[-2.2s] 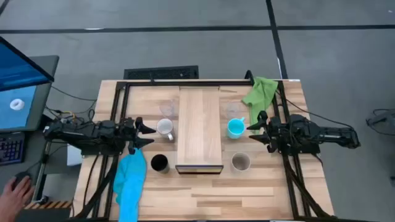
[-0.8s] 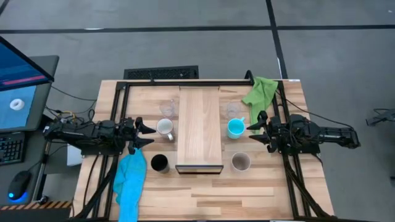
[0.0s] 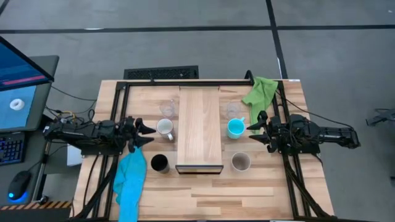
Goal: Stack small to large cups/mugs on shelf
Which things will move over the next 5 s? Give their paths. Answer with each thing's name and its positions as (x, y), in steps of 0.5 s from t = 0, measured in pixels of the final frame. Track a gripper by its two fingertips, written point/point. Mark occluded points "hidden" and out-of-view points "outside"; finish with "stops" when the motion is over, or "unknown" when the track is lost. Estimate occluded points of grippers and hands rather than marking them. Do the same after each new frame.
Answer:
robot's left gripper: (156, 131)/(154, 139) (156, 129)/(155, 134) (155, 123)/(153, 123) (150, 113)/(146, 114) (142, 111)/(134, 112) (136, 137)/(136, 139) (137, 147)/(143, 151) (145, 152)/(152, 157) (148, 156)/(155, 160) (150, 158)/(157, 163) (151, 161)/(155, 164)
robot's right gripper: (249, 137)/(246, 128) (248, 133)/(246, 125) (248, 133)/(246, 125) (248, 122)/(247, 120) (267, 102)/(263, 99) (250, 101)/(250, 95) (240, 102)/(241, 96) stops

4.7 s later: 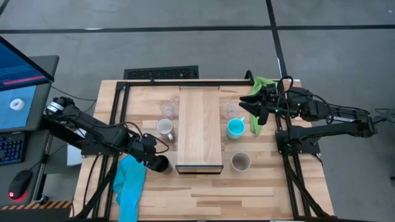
black cup: (162, 165) (161, 167) (159, 166) (164, 152) (170, 140) (175, 131) (180, 123) (181, 121) stops
robot's left gripper: (150, 159)/(157, 165) (152, 162)/(153, 162) (153, 161)/(153, 161) (156, 147)/(156, 147) (157, 127)/(157, 127) (164, 119)/(164, 119) (169, 116)/(169, 116) (171, 113)/(171, 113) (174, 115)/(174, 115) stops
robot's right gripper: (239, 104)/(239, 98) (239, 104)/(239, 98) (226, 109)/(228, 103) (212, 118)/(211, 108) (195, 127)/(192, 113) (181, 132)/(177, 115) (180, 128)/(177, 111) stops

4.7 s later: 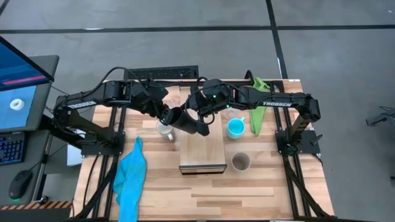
black cup: (183, 121) (182, 119) (183, 114) (196, 92) (201, 81) (194, 86) (191, 88) stops
robot's left gripper: (174, 113)/(174, 113) (173, 111)/(174, 112) (165, 100)/(167, 102) (156, 86)/(158, 88) (151, 79)/(153, 80) (149, 75)/(151, 76) (151, 75)/(153, 76) stops
robot's right gripper: (180, 126)/(178, 111) (180, 127)/(177, 112) (182, 121)/(178, 106) (206, 93)/(201, 77) (199, 87)/(200, 72) (193, 88)/(195, 75) (189, 92)/(191, 79) (190, 92)/(193, 79) stops

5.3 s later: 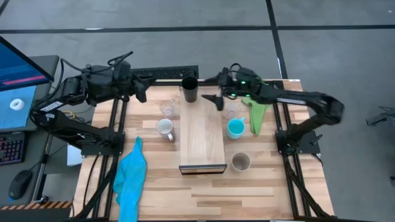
light grey cup: (241, 162) (241, 162) (241, 162) (241, 162) (241, 162) (241, 162) (241, 162) (242, 160) (247, 154) (249, 132) (299, 124)
robot's right gripper: (202, 96)/(206, 81) (239, 114)/(245, 99) (250, 152)/(256, 138) (246, 158)/(253, 144) (241, 156)/(247, 141) (241, 157)/(246, 142) (242, 156)/(245, 146) (244, 153)/(244, 151) (249, 147)/(249, 147) (260, 124)/(260, 123) (286, 106)/(286, 105)

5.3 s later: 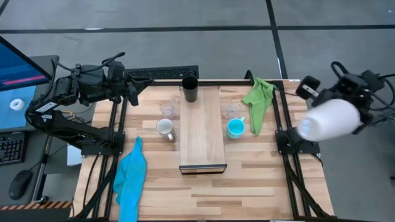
light grey cup: (329, 120) (308, 128) (262, 126) (254, 90) (250, 64) (250, 52) (225, 76) (217, 85) (216, 87) (214, 89) (213, 89)
robot's right gripper: (320, 108)/(319, 107) (316, 116)/(315, 116) (268, 115)/(267, 115) (258, 84)/(258, 84) (262, 65)/(262, 65) (264, 54)/(264, 54) (232, 72)/(233, 72) (228, 90)/(228, 90) (223, 86)/(223, 86) stops

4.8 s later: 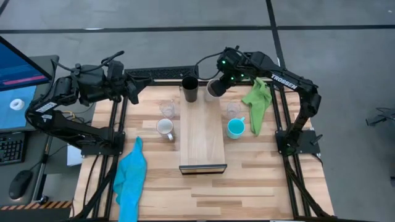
robot's left gripper: (150, 78)/(151, 80) (150, 78)/(151, 80) (150, 78)/(151, 80) (150, 78)/(151, 80) (149, 78)/(151, 80) (151, 81)/(152, 83) (149, 96)/(150, 98) (141, 111)/(146, 114) (150, 127)/(157, 129) (151, 123)/(158, 124) (156, 126)/(160, 127)
robot's right gripper: (220, 85)/(221, 85) (219, 85)/(222, 84) (217, 85)/(222, 82) (214, 86)/(220, 81) (212, 85)/(218, 80) (222, 79)/(228, 73) (213, 102)/(218, 95) (213, 113)/(217, 105) (221, 109)/(225, 100) stops

